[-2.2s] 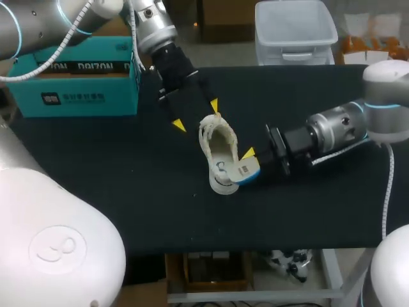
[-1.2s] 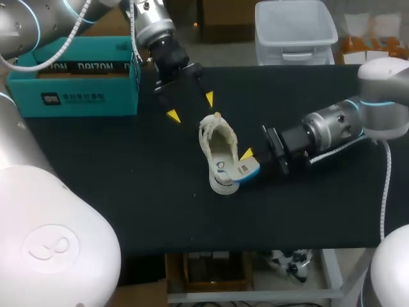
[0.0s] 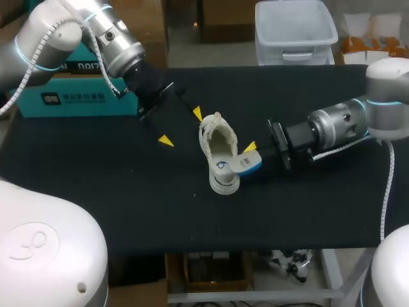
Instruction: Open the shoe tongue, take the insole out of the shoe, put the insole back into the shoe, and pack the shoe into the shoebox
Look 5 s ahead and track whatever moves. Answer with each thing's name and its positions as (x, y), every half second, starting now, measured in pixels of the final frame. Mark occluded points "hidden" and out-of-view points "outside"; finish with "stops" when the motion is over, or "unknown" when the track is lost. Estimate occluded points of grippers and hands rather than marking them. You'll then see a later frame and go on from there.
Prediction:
white and blue insole: (238, 166) (230, 166) (225, 166) (225, 167) (224, 167) (224, 169) (224, 171) (224, 170) (224, 166) (223, 164) (223, 163)
robot's left gripper: (185, 128) (184, 143) (185, 150) (194, 157) (197, 159) (201, 160) (205, 159) (210, 160) stops
robot's right gripper: (248, 156) (242, 155) (239, 157) (240, 158) (238, 154) (238, 157) (237, 157) stops

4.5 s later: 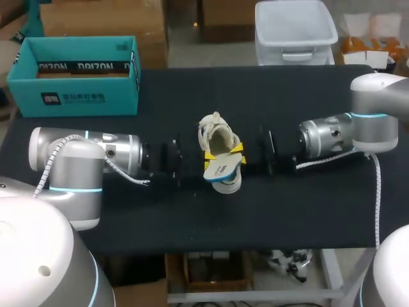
white and blue insole: (223, 164) (223, 163) (223, 162) (224, 161) (224, 160) (224, 159) (224, 157) stops

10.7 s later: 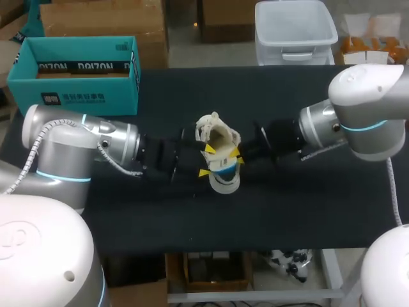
robot's left gripper: (210, 160) (207, 159) (210, 161) (212, 161) (214, 163) (212, 165) (212, 160) (214, 166) (213, 167) (208, 166) (204, 163)
robot's right gripper: (235, 159) (233, 155) (233, 155) (236, 161) (240, 163) (239, 163) (237, 158) (238, 162) (238, 168) (235, 161) (236, 159)

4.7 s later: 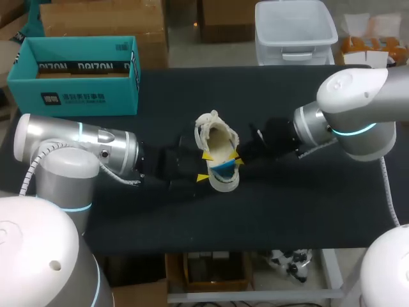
robot's left gripper: (207, 165) (204, 163) (206, 167) (207, 164) (211, 166) (215, 166) (214, 162) (214, 164) (215, 164) (212, 163) (206, 159)
robot's right gripper: (235, 160) (237, 160) (238, 161) (236, 156) (236, 160) (236, 160) (235, 158) (234, 159) (235, 160) (238, 160) (243, 157)

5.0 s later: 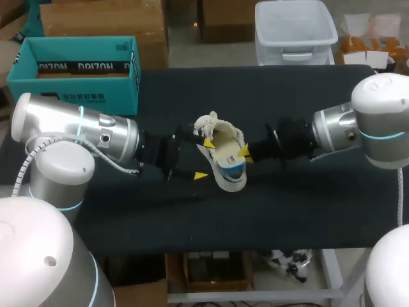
white and blue insole: (227, 152) (226, 150) (224, 150) (226, 151) (228, 153) (230, 154) (233, 156) (236, 157) (238, 159) (236, 161) (235, 162)
robot's left gripper: (206, 159) (209, 163) (209, 163) (207, 165) (210, 169) (215, 170) (218, 167) (223, 161) (226, 162) stops
robot's right gripper: (243, 157) (241, 156) (237, 155) (240, 155) (244, 159) (251, 160) (256, 162) (257, 163) (258, 161) (256, 161) (257, 158)

